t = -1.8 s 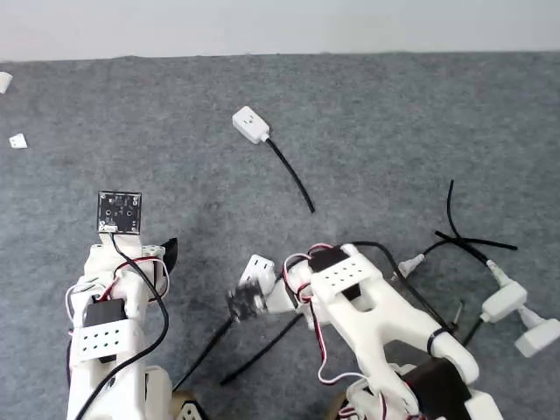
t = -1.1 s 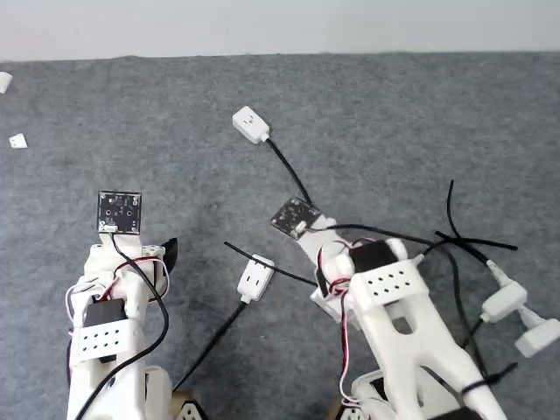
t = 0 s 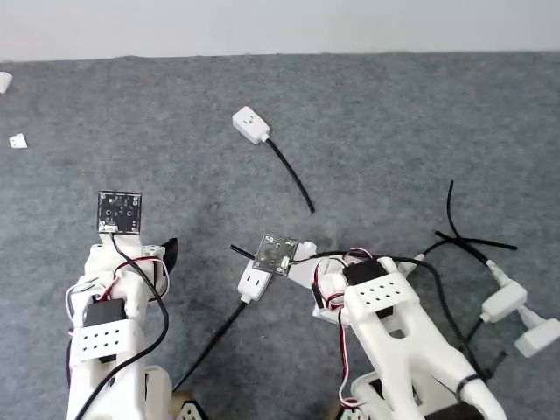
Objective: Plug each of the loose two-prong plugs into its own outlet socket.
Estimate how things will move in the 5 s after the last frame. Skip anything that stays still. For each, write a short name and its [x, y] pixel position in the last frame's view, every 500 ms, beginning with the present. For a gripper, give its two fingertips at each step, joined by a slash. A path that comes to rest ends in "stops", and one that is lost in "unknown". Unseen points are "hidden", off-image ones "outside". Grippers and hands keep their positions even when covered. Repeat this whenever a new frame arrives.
white plug with black cord: [298, 277] [298, 277] [298, 277] [298, 279] [322, 258] [353, 230] [366, 218] [367, 218] [367, 217] [361, 217] [356, 217]
white outlet socket with black cord: [242, 302] [242, 302] [242, 302] [242, 302] [242, 302] [242, 302] [242, 301] [244, 298] [247, 297] [258, 297] [268, 297]
left gripper: [131, 238]/[175, 238] [131, 238]/[175, 238] [131, 238]/[175, 238] [131, 238]/[175, 238] [169, 247]/[211, 255] [217, 258]/[257, 275] [239, 263]/[274, 282] [243, 264]/[274, 280] [247, 265]/[276, 278] [246, 262]/[293, 275] [245, 259]/[309, 272]
right gripper: [333, 299]/[340, 286] [333, 299]/[340, 286] [335, 299]/[342, 286] [335, 299]/[342, 286] [344, 284]/[354, 276] [355, 265]/[369, 263] [360, 257]/[376, 257] [360, 256]/[376, 256] [360, 256]/[376, 256] [356, 257]/[372, 256] [352, 258]/[368, 257]

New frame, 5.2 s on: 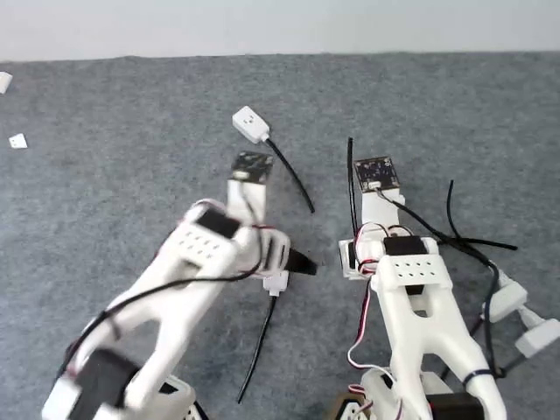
white plug with black cord: [353, 217] [319, 203] [288, 197] [256, 215] [231, 241] hidden [276, 247] [277, 237] [277, 226] [274, 227] [272, 244]
left gripper: [245, 258]/[316, 270] [204, 275]/[273, 291] [174, 283]/[243, 299] [167, 275]/[215, 283] [175, 273]/[189, 277] [203, 282]/[213, 289] [195, 267]/[206, 272] [181, 257]/[193, 260] stops
right gripper: [351, 259]/[367, 257] [319, 246]/[335, 244] [289, 240]/[305, 236] [262, 254]/[276, 247] [245, 275]/[259, 266] [246, 280]/[259, 272] [257, 268]/[271, 260] [269, 249]/[283, 243] [271, 239]/[285, 234] [268, 241]/[282, 236] [270, 256]/[284, 250]

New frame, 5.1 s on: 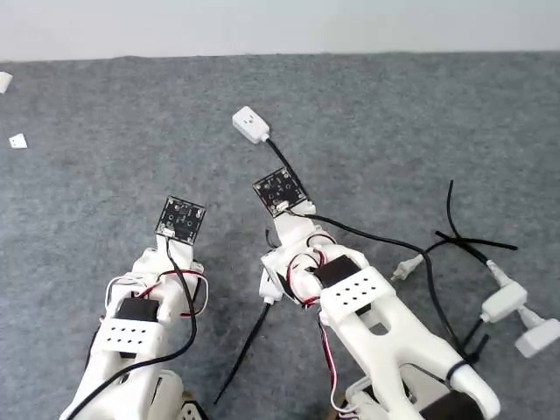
white plug with black cord: [272, 249] [264, 254] [249, 258] [250, 250] [343, 213] [506, 241] hidden [523, 234] stops
white outlet socket with black cord: [265, 304] [264, 305] [266, 304] [274, 295] [349, 258] [488, 293] [530, 302] stops
left gripper: [181, 258]/[193, 262] [176, 258]/[188, 262] [161, 251]/[174, 253] [155, 249]/[168, 250] [155, 249]/[168, 250] [155, 249]/[168, 250] [158, 249]/[171, 251] [158, 248]/[171, 250] [161, 240]/[174, 242] [184, 204]/[197, 206] [211, 162]/[224, 164]
right gripper: [270, 260]/[284, 253] [266, 265]/[280, 258] [263, 272]/[279, 266] [270, 267]/[287, 261] [356, 234]/[373, 233] [510, 269]/[524, 279] outside [434, 261]/[453, 270] [421, 264]/[439, 272] [418, 266]/[435, 274] [418, 268]/[436, 276]

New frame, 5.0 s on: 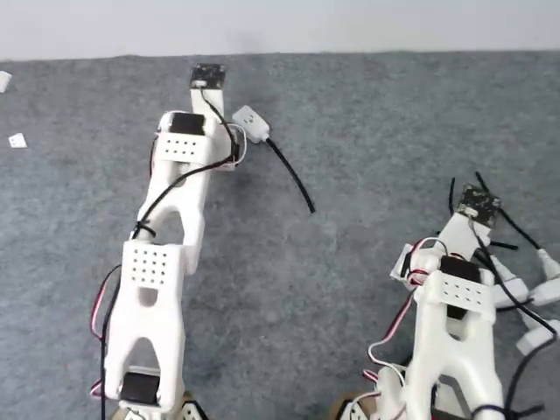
white outlet socket with black cord: [266, 141] [266, 141] [266, 141] [266, 141] [266, 141] [266, 141] [266, 141] [266, 141] [266, 141] [267, 150] [271, 187]
left gripper: [211, 162]/[224, 164] [184, 147]/[196, 144] [200, 106]/[214, 102] [177, 144]/[190, 141] [147, 175]/[161, 171] [144, 172]/[158, 169] [153, 175]/[167, 172] [145, 174]/[159, 171] [134, 192]/[148, 188] stops
right gripper: [418, 268]/[436, 276] [416, 267]/[433, 275] [412, 266]/[430, 273] [396, 264]/[414, 269] [363, 243]/[382, 242] [316, 202]/[340, 198] [303, 198]/[323, 191] [298, 196]/[316, 187] [300, 195]/[309, 189] [302, 202]/[309, 198] [303, 223]/[310, 219]

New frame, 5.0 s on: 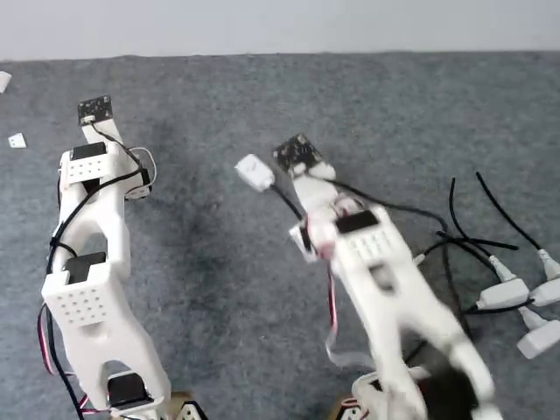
white outlet socket with black cord: [271, 187] [289, 241] [283, 285] [282, 271] hidden [263, 256] [263, 256] [267, 254] [270, 250] [269, 249] [264, 254]
left gripper: [134, 195]/[148, 191] [134, 195]/[148, 191] [134, 195]/[148, 191] [134, 195]/[148, 191] [133, 195]/[147, 191] [130, 196]/[144, 192] [130, 196]/[144, 192] [130, 196]/[144, 192] [130, 196]/[144, 192] [130, 196]/[144, 192] [140, 201]/[170, 194]
right gripper: [303, 223]/[310, 219] [299, 235]/[306, 230] [266, 233]/[273, 228] [254, 231]/[261, 226] [248, 239]/[256, 231] [258, 224]/[270, 207] [263, 278]/[281, 262] [281, 263]/[297, 249] [292, 254]/[307, 241] [291, 250]/[306, 238] [314, 241]/[329, 232]

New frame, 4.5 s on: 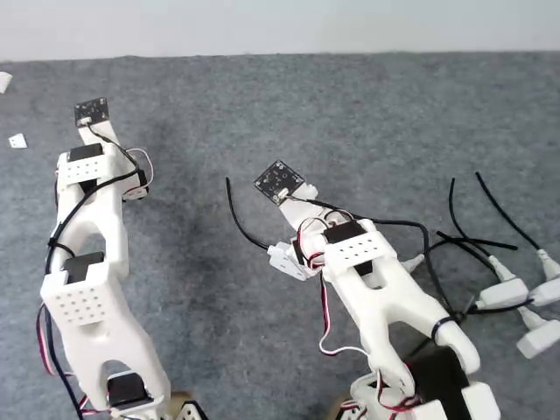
white outlet socket with black cord: [269, 249] [264, 254] [260, 259] [251, 261] [252, 261] [254, 266] [253, 272] [237, 274] [221, 276] [185, 280] [188, 281]
left gripper: [130, 196]/[144, 192] [140, 201]/[170, 194] [149, 206]/[196, 196] [147, 229]/[188, 216] [138, 224]/[159, 217] [137, 222]/[154, 217] [136, 222]/[153, 218] [131, 221]/[147, 217] [125, 221]/[141, 216] [115, 220]/[132, 215] [132, 223]/[151, 218]
right gripper: [291, 250]/[306, 238] [314, 241]/[329, 232] [337, 232]/[353, 226] [277, 271]/[291, 257] [267, 293]/[281, 274] [272, 278]/[285, 262] [272, 261]/[284, 248] [247, 264]/[258, 249] [223, 266]/[232, 251] [194, 275]/[201, 258] [221, 270]/[230, 255]

